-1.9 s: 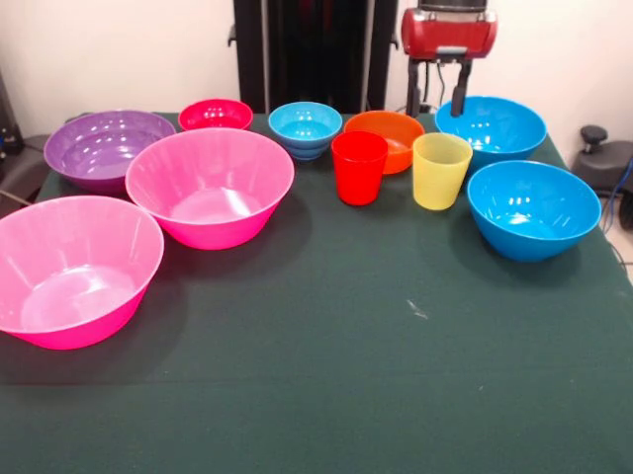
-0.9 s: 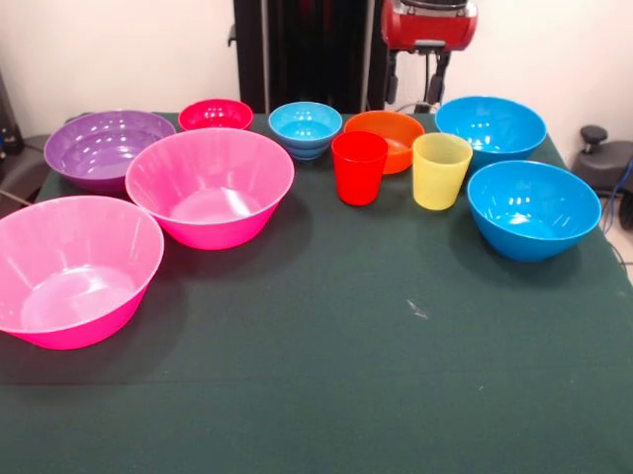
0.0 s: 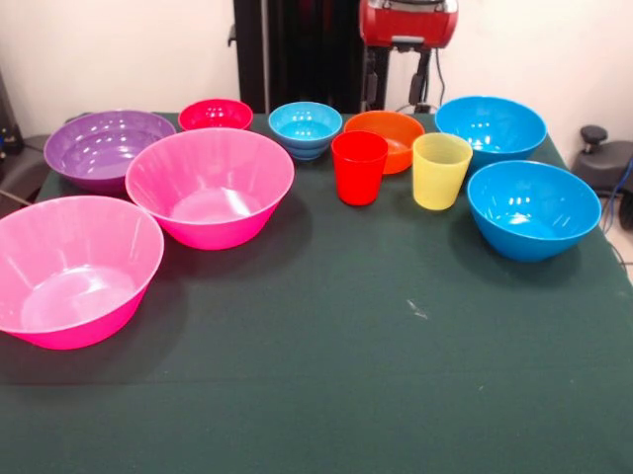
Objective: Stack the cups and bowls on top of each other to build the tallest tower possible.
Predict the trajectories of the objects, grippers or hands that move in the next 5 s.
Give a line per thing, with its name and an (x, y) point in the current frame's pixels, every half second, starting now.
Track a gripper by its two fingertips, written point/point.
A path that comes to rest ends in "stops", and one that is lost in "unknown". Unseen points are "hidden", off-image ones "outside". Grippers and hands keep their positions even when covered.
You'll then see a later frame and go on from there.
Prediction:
gripper: (412, 101)/(378, 100) (420, 45)/(384, 44) (410, 9)/(373, 7) (393, 36)/(358, 34) (390, 72)/(358, 71) (395, 87)/(364, 87) (392, 93)/(364, 94) stops

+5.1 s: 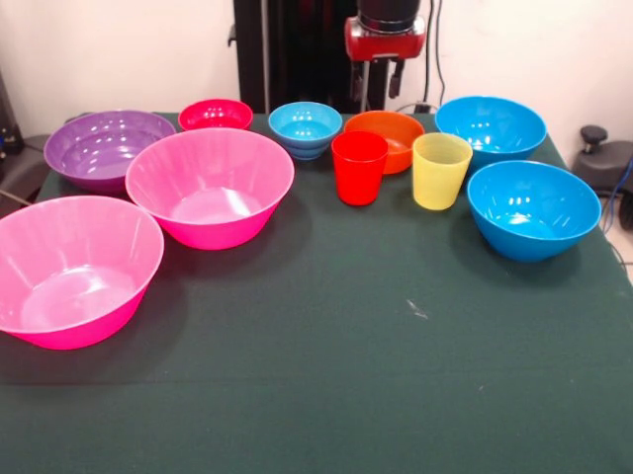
gripper: (391, 96)/(364, 97) (405, 95)/(378, 97) (412, 102)/(386, 105) (411, 103)/(386, 106) (409, 102)/(384, 105) (409, 102)/(385, 105) (411, 102)/(387, 105) (412, 101)/(388, 106) (413, 102)/(389, 106) (420, 108)/(396, 113) (428, 111)/(404, 117)

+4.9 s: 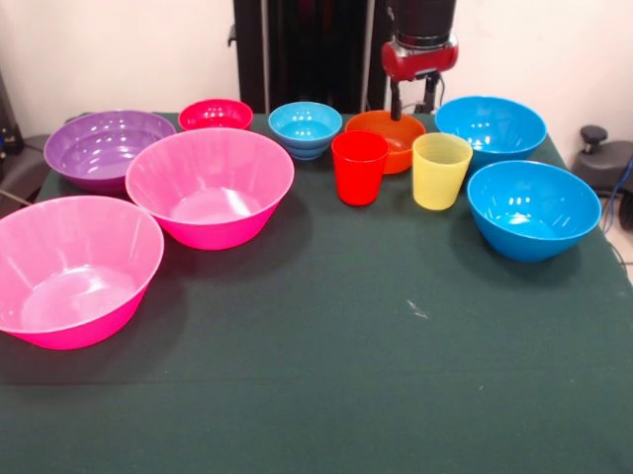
orange bowl: (386, 141) (387, 140) (393, 130) (388, 115) (381, 110) (380, 110) (391, 137) (389, 147) (388, 150) stops
red cup: (359, 167) (359, 167) (359, 167) (359, 167) (359, 167) (359, 167) (359, 167) (345, 172) stops
gripper: (426, 110)/(403, 116) (428, 115)/(405, 121) (420, 116)/(398, 122) (406, 119)/(385, 124) (405, 120)/(383, 125) (402, 121)/(381, 126) (410, 125)/(387, 129) (420, 122)/(395, 125) (427, 120)/(402, 122) (434, 119)/(408, 121) (439, 118)/(414, 121)

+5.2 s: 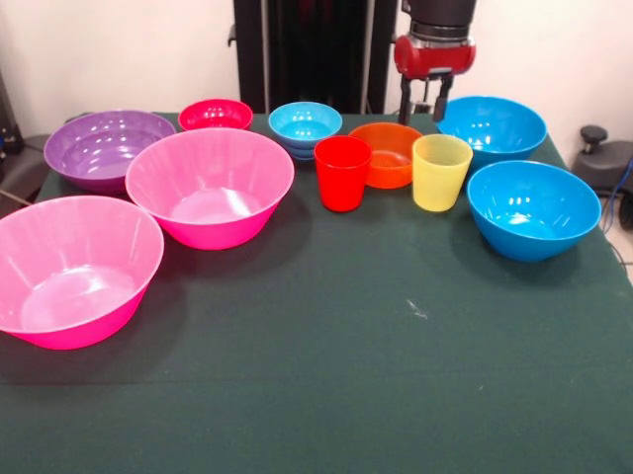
orange bowl: (387, 154) (387, 154) (387, 154) (386, 153) (384, 143) (384, 125) (382, 124) (377, 131) (376, 141) stops
gripper: (437, 119)/(413, 121) (434, 119)/(410, 122) (434, 119)/(410, 122) (425, 119)/(401, 121) (414, 120)/(391, 123) (410, 125)/(388, 129) (423, 127)/(400, 133) (428, 128)/(406, 134) (436, 121)/(413, 127) (440, 114)/(417, 119) (439, 111)/(417, 116)

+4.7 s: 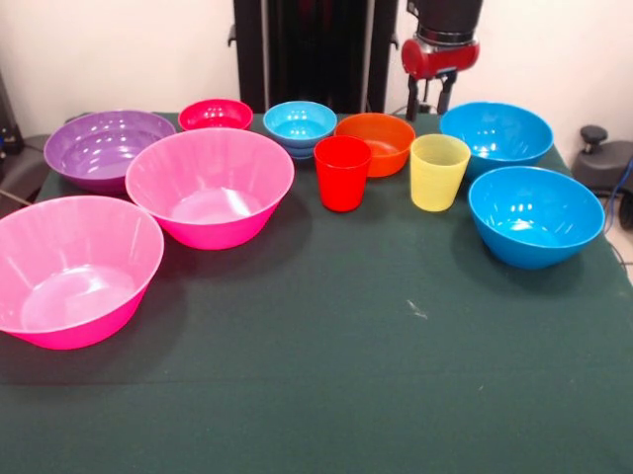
gripper: (440, 112)/(418, 117) (436, 108)/(415, 113) (428, 106)/(408, 111) (419, 109)/(398, 113) (411, 112)/(388, 116) (404, 115)/(380, 119) (408, 116)/(384, 120) (411, 120)/(388, 124) (418, 126)/(395, 131) (419, 129)/(397, 134) (406, 134)/(406, 134)

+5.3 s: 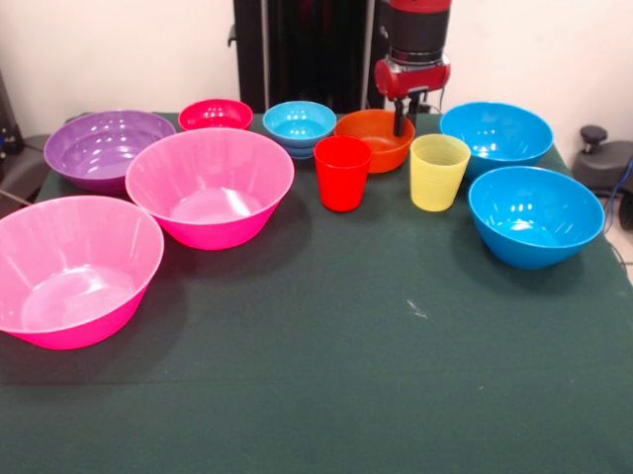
orange bowl: (375, 140) (372, 137) (377, 96) (385, 51) (394, 51) (395, 100) (388, 144) (377, 169) (363, 182) (352, 206) (345, 231)
gripper: (406, 133)/(406, 133) (408, 128)/(408, 128) (418, 93)/(418, 93) (430, 48)/(430, 48) (442, 41)/(442, 41) (446, 93)/(446, 93) (437, 138)/(437, 138) (430, 166)/(430, 166) (411, 181)/(411, 181) (406, 200)/(406, 200) (398, 235)/(398, 235)

